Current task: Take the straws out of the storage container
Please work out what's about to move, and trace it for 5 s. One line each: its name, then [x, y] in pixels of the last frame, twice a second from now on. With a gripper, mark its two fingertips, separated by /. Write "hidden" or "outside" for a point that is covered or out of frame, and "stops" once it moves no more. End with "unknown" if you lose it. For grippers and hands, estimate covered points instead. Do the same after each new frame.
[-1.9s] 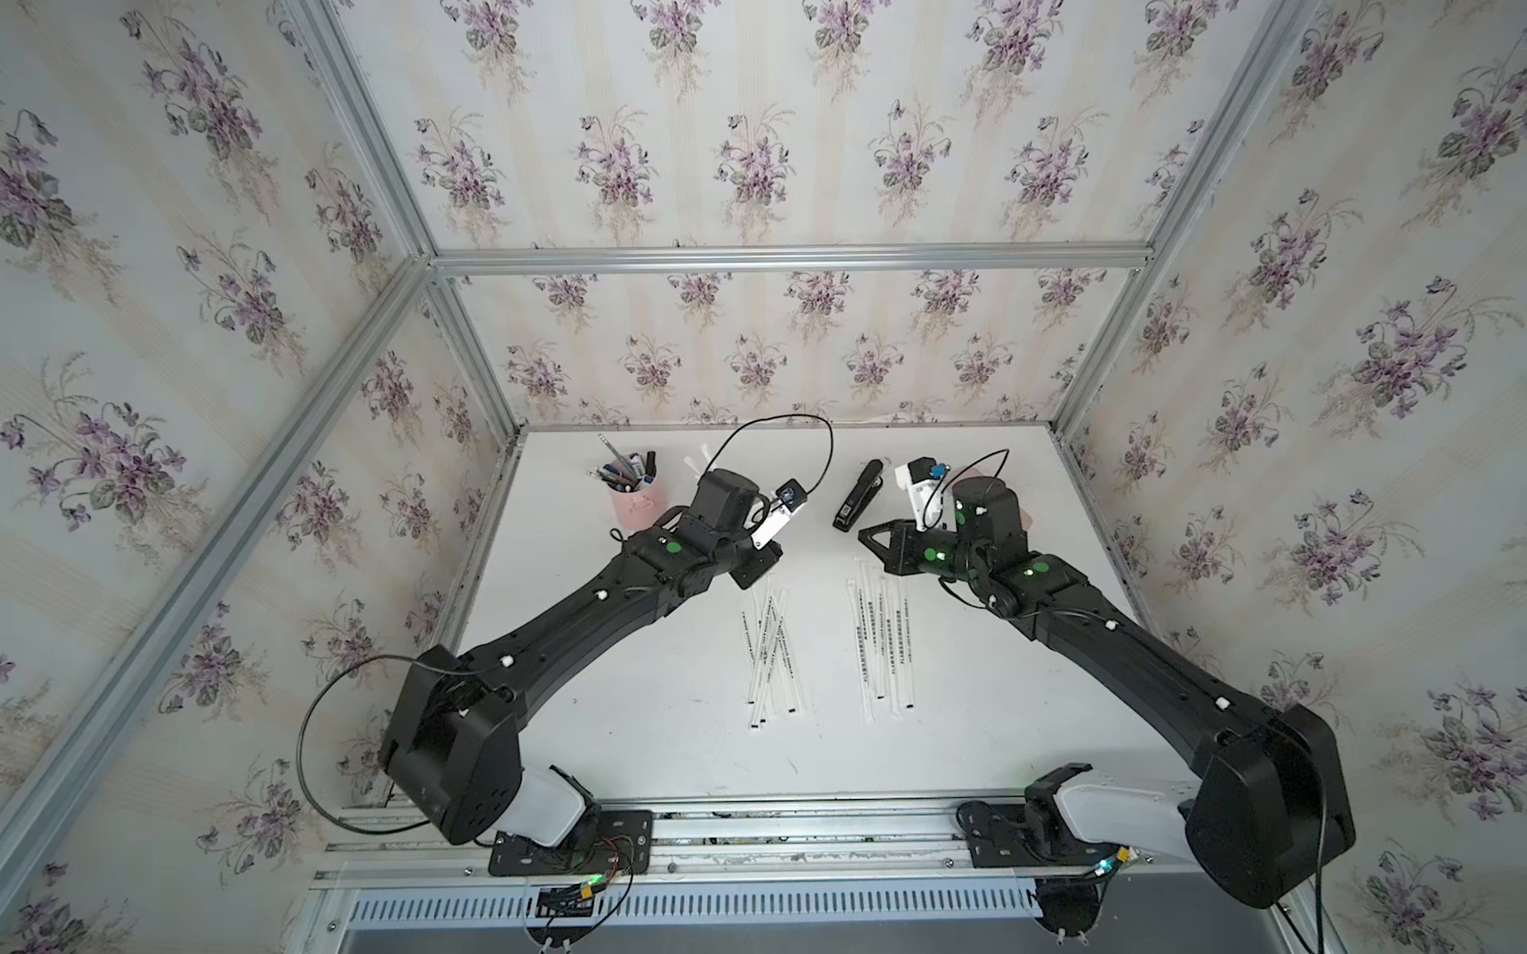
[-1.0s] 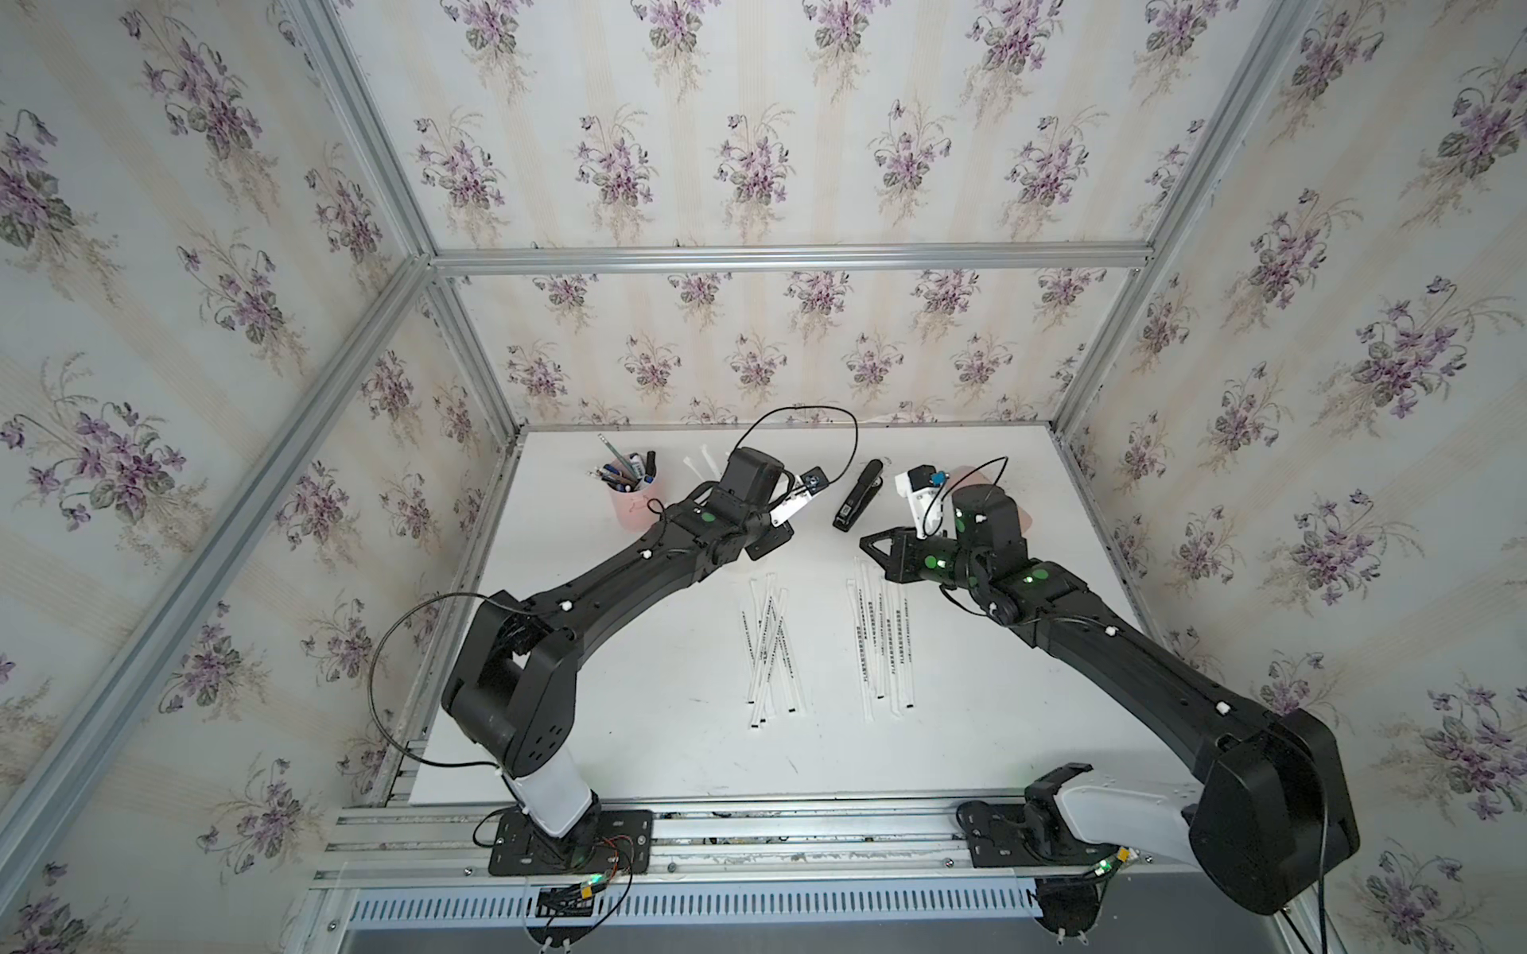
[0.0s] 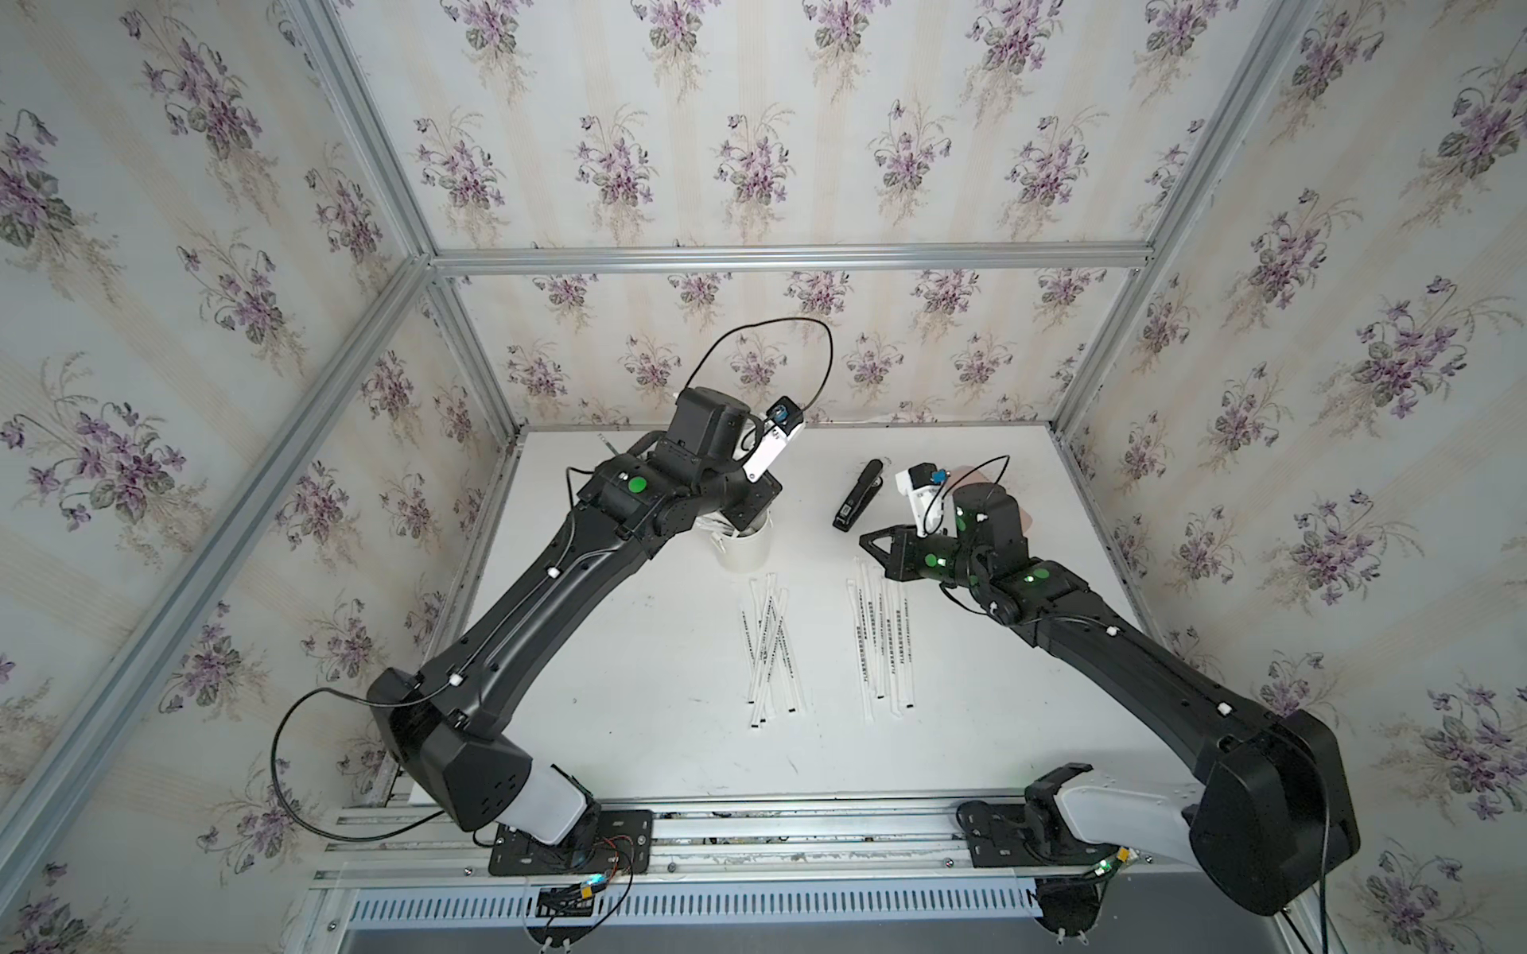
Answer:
white paper-wrapped straw: [740, 520] [763, 572] [766, 616] [767, 652] stops
robot's left gripper: [765, 474]/[765, 474] [773, 521]/[773, 521] [777, 595]/[777, 595] [771, 595]/[773, 595] [765, 588]/[771, 589] [763, 547]/[768, 548] [718, 519]/[731, 526] [694, 509]/[708, 516] stops
robot's right gripper: [862, 540]/[863, 539] [867, 538]/[868, 538] [870, 545]/[871, 545] [865, 549]/[866, 549] [865, 549]/[866, 549] [823, 582]/[824, 582] [781, 540]/[788, 538] [731, 491]/[741, 484] [722, 493]/[731, 487] [725, 490]/[730, 487] [728, 478]/[728, 478]

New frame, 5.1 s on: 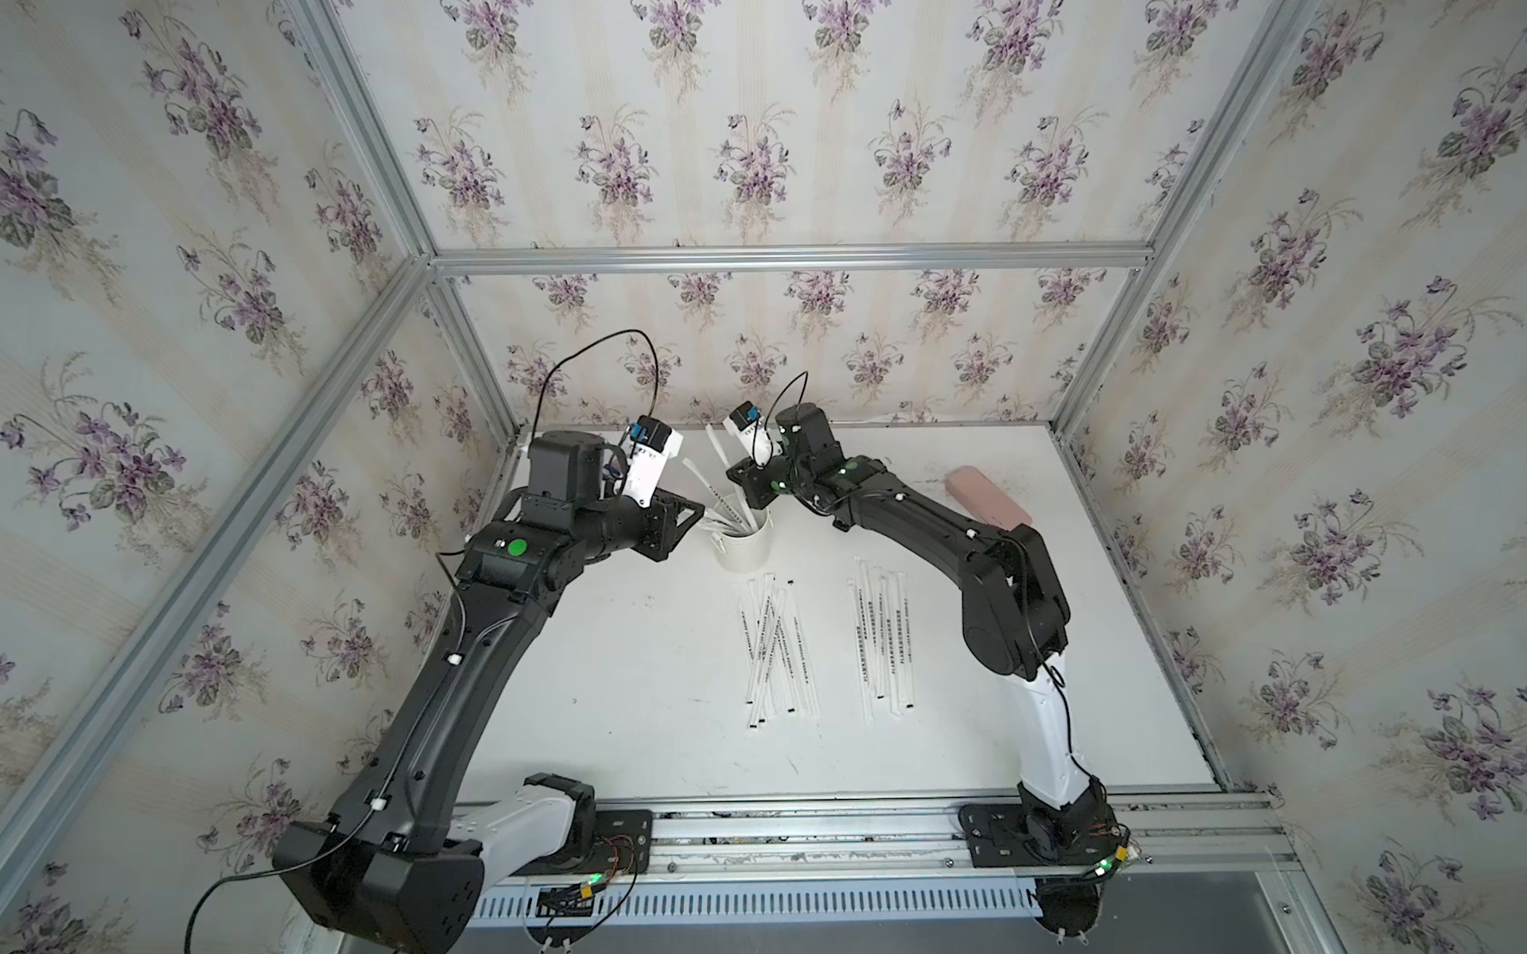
white paper-wrapped straw: [733, 475] [763, 413] [883, 505] [889, 581] [892, 631] stops
robot's left gripper: [688, 504]/[702, 510] [679, 499]/[693, 505] [676, 496]/[692, 502] [679, 501]/[694, 507] [679, 503]/[695, 508] [675, 502]/[691, 508] [727, 564]/[746, 572] [716, 538]/[734, 540] [709, 511]/[715, 512] [704, 507]/[708, 507] [696, 516]/[705, 516]
robot's right gripper: [729, 473]/[730, 472] [761, 401]/[762, 400] [883, 490]/[883, 490] [876, 577]/[877, 577] [883, 593]/[888, 594] [885, 579]/[894, 580] [856, 555]/[863, 555] [852, 563]/[859, 564] [848, 564]/[854, 565] stops

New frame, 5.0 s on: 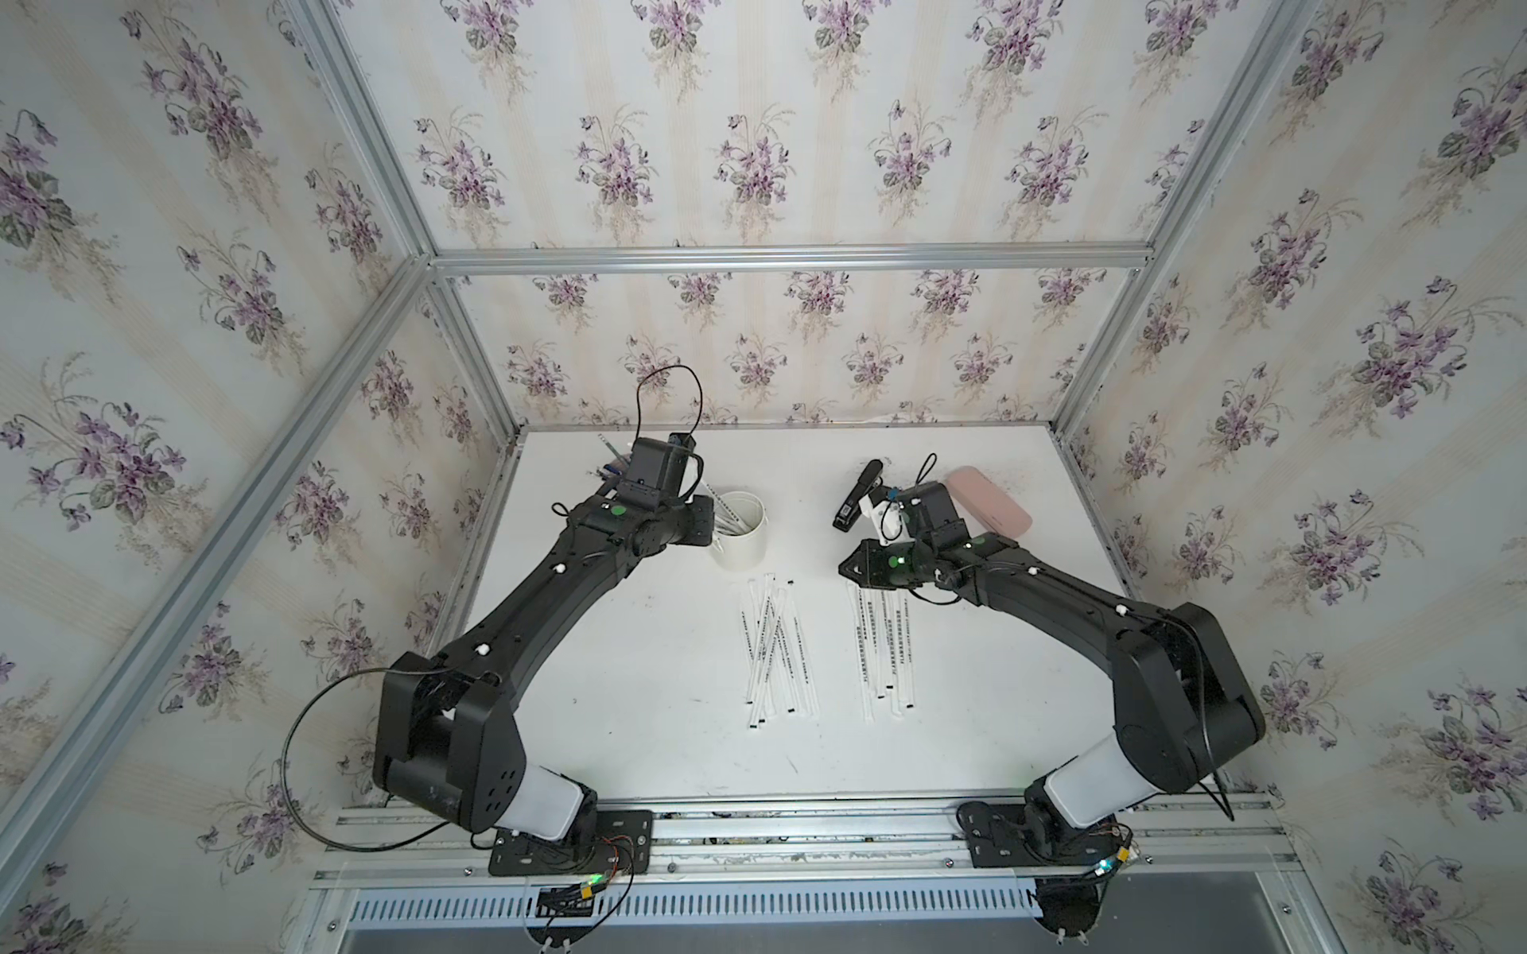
white paper-wrapped straw: [716, 501] [716, 503] [716, 503] [716, 503] [716, 503] [718, 503] [720, 501] [721, 497] [719, 458] [733, 444] [787, 632]
robot's left gripper: [696, 516]/[705, 516] [681, 463]/[700, 463] [690, 482]/[707, 480] [702, 466]/[704, 466] [700, 451]/[702, 451] [684, 469]/[705, 468] [693, 468]/[708, 466] [702, 454]/[702, 454] [700, 416]/[700, 416] [705, 390]/[705, 390] [783, 559]/[783, 559]

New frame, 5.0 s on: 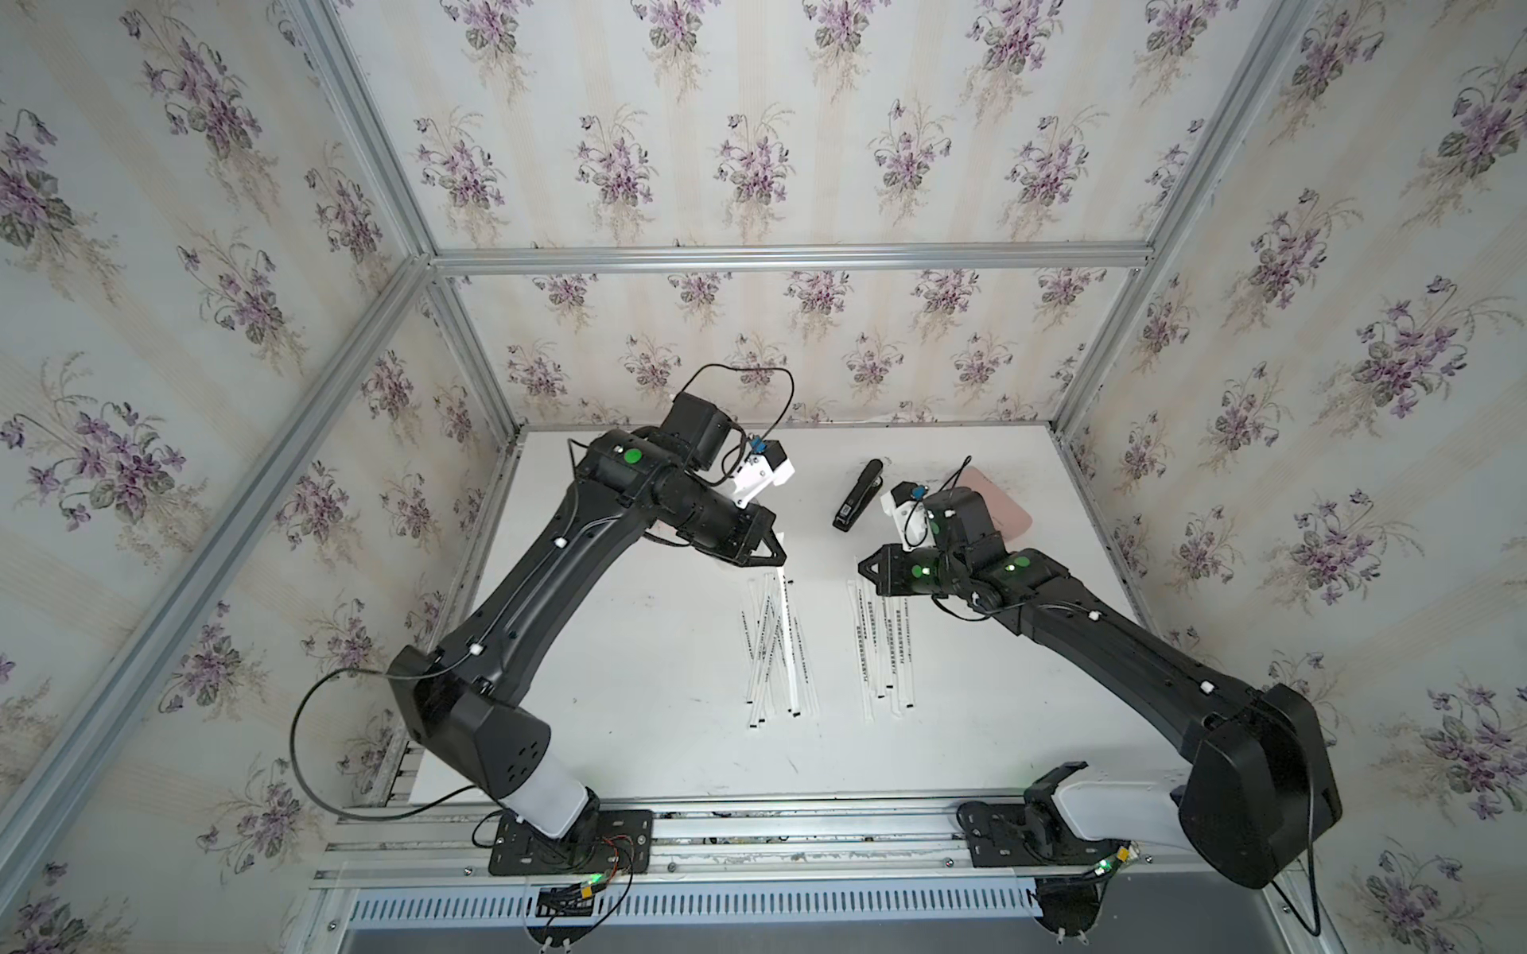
white paper-wrapped straw: [787, 632] [785, 645] [774, 648] [766, 644] [755, 624] [723, 591] [706, 626] [704, 637] stops
robot's left gripper: [783, 559]/[783, 559] [788, 581]/[788, 581] [782, 581]/[782, 581] [772, 581]/[777, 582] [767, 563]/[772, 564] [753, 527]/[760, 529] [755, 520]/[763, 522] [644, 504]/[662, 508] [596, 505]/[619, 508] stops
robot's right gripper: [861, 568]/[862, 568] [865, 577]/[866, 577] [863, 579]/[864, 579] [862, 580]/[863, 580] [847, 591]/[848, 591] [809, 621]/[810, 621] [801, 597]/[803, 596] [723, 645]/[730, 633] [696, 652]/[698, 629] [700, 653]/[700, 628] [691, 647]/[691, 641]

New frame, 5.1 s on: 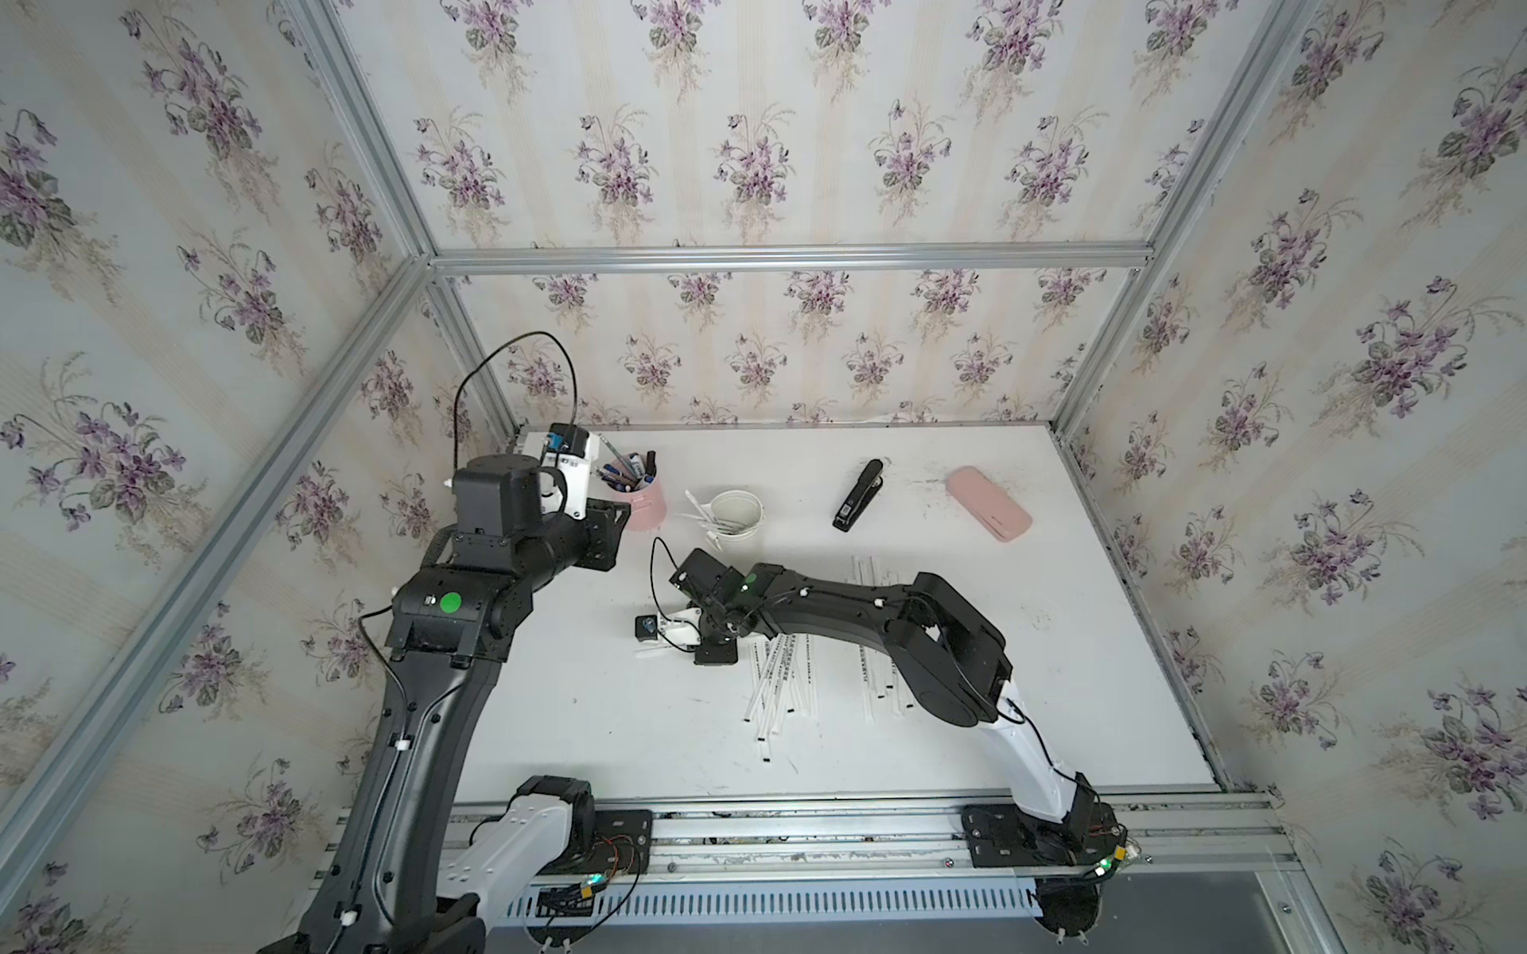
white paper-wrapped straw: [694, 634] [685, 633] [673, 629] [667, 628] [670, 620] [695, 588] [818, 611] [896, 635] [900, 645] stops
robot's left gripper: [605, 505]/[628, 508] [604, 506]/[627, 509] [604, 506]/[626, 509] [605, 507]/[628, 509] [606, 504]/[628, 507] [604, 504]/[626, 506] [639, 496]/[658, 499] [642, 507]/[662, 509] [690, 524]/[711, 533] [752, 525]/[771, 546] [762, 515]/[771, 527]
robot's right gripper: [691, 649]/[691, 645] [675, 634]/[675, 633] [666, 626]/[666, 625] [660, 629]/[660, 628] [660, 620]/[660, 619] [673, 572]/[673, 571] [857, 548]/[858, 548] [898, 607]/[899, 607] [891, 588]/[903, 590] [880, 568]/[891, 570] [877, 571]/[887, 572]

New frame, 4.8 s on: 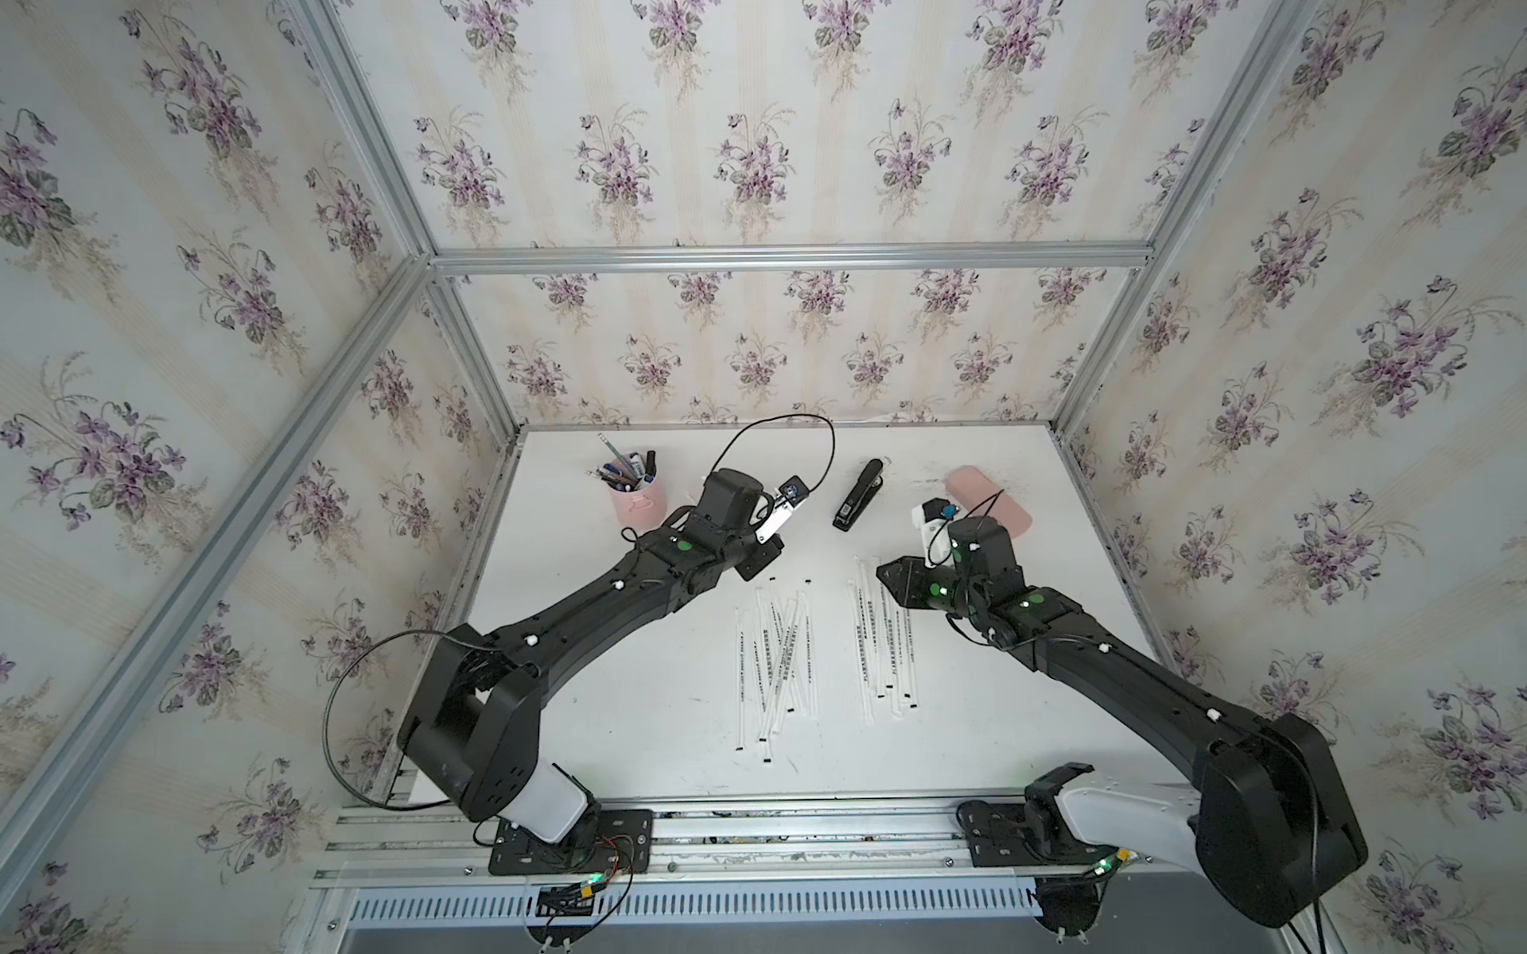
white paper-wrapped straw: hidden hidden hidden [725, 520] [753, 569] [791, 642] [783, 660] stops
robot's left gripper: [759, 517]/[776, 538] [763, 512]/[765, 514] [758, 491]/[758, 491] [752, 465]/[752, 465] [778, 494]/[778, 494] [807, 592]/[808, 592] [784, 600]/[790, 601] [774, 598]/[786, 600] [766, 586]/[784, 590] [724, 514]/[745, 528] [668, 495]/[696, 509]
robot's right gripper: [878, 571]/[889, 572] [876, 571]/[885, 572] [875, 571]/[884, 571] [876, 564]/[885, 565] [876, 560]/[886, 560] [876, 567]/[885, 567] [875, 572]/[884, 573] [870, 570]/[878, 571] [858, 572]/[867, 572] [778, 570]/[787, 561] [724, 539]/[731, 526]

